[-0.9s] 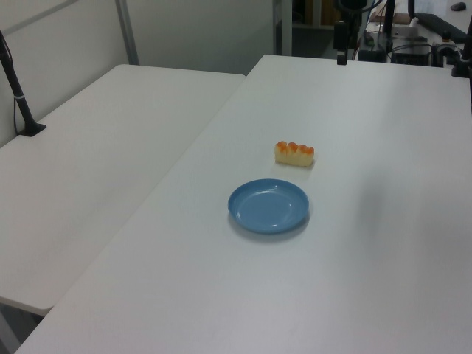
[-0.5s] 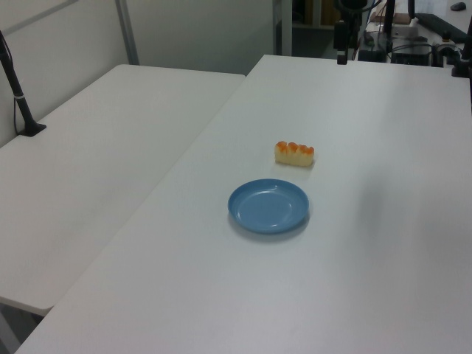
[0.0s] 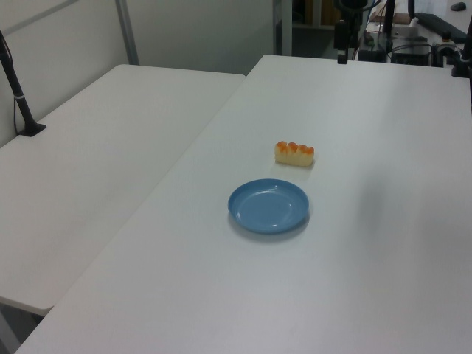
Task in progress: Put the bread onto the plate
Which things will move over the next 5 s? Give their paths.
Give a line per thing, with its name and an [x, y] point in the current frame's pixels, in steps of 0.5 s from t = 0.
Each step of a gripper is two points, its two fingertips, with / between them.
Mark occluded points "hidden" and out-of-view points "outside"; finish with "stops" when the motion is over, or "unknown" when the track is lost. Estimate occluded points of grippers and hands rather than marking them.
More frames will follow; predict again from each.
yellow bread with orange top: [294, 154] [294, 154] [294, 154] [294, 154] [294, 154] [295, 154] [292, 148] [280, 152] [269, 181] [265, 198] [264, 200]
gripper: [353, 48]/[343, 64] [350, 49]/[343, 64] [328, 74]/[320, 90] [310, 114]/[300, 130] [300, 139]/[289, 155] [300, 146]/[290, 162] [296, 152]/[293, 158] [281, 142]/[277, 149] [269, 181]/[263, 191] [268, 194]/[261, 208] [263, 160]/[250, 181]

